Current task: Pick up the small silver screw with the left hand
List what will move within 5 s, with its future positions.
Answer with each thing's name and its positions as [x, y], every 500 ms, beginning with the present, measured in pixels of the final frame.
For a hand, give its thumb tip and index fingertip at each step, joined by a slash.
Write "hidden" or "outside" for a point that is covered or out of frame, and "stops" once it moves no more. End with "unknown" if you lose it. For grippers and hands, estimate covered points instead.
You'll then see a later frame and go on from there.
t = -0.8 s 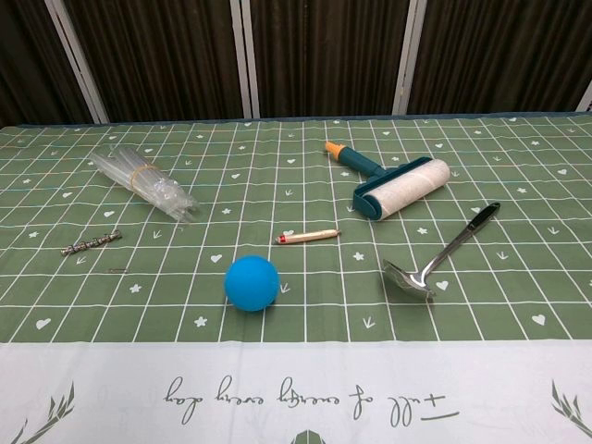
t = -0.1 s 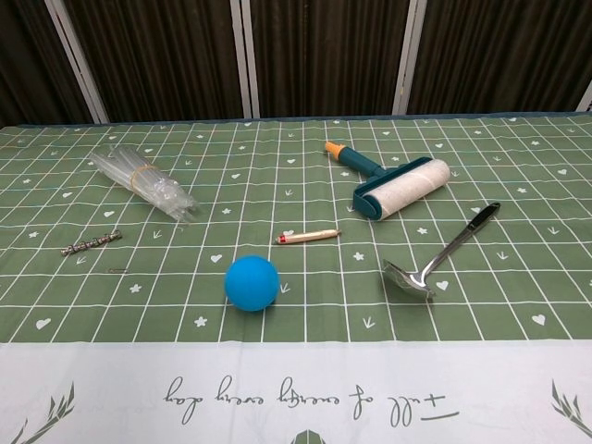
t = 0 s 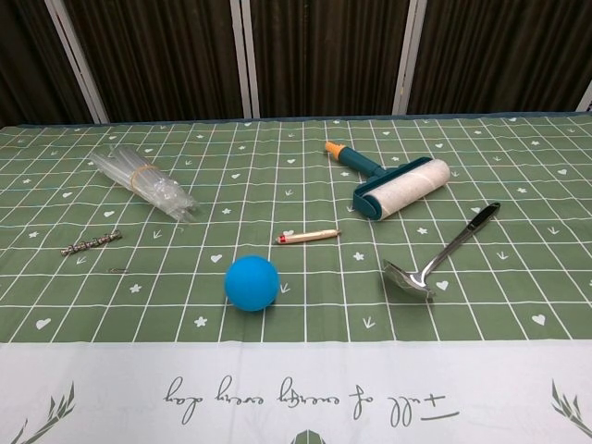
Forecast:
left robot hand: outside [14, 236]/[23, 181] [33, 241]/[41, 194] [56, 250]/[63, 210] [64, 254]/[71, 218] [68, 253]/[76, 222] [72, 250]/[78, 236] [71, 250]/[76, 243] [70, 251]/[73, 243] [68, 253]/[71, 244] [70, 247]/[73, 239]

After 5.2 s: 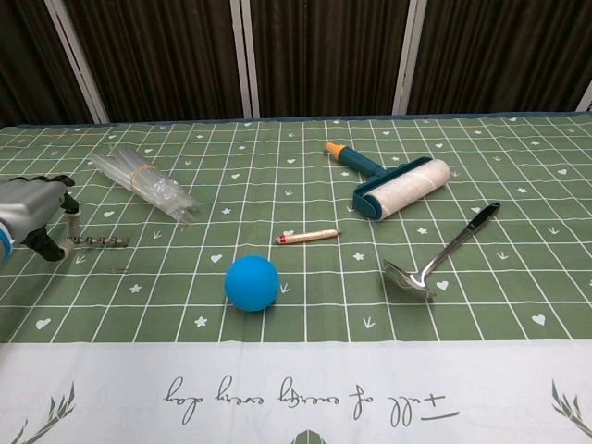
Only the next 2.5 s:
small silver screw: [97, 241] [83, 224] [96, 216] [112, 229] [112, 242] [103, 243]
left robot hand: [71, 244]/[74, 238] [62, 209]/[67, 203] [78, 198]/[83, 193] [94, 210]/[101, 206] [95, 222]/[102, 217] [85, 222]/[92, 217]

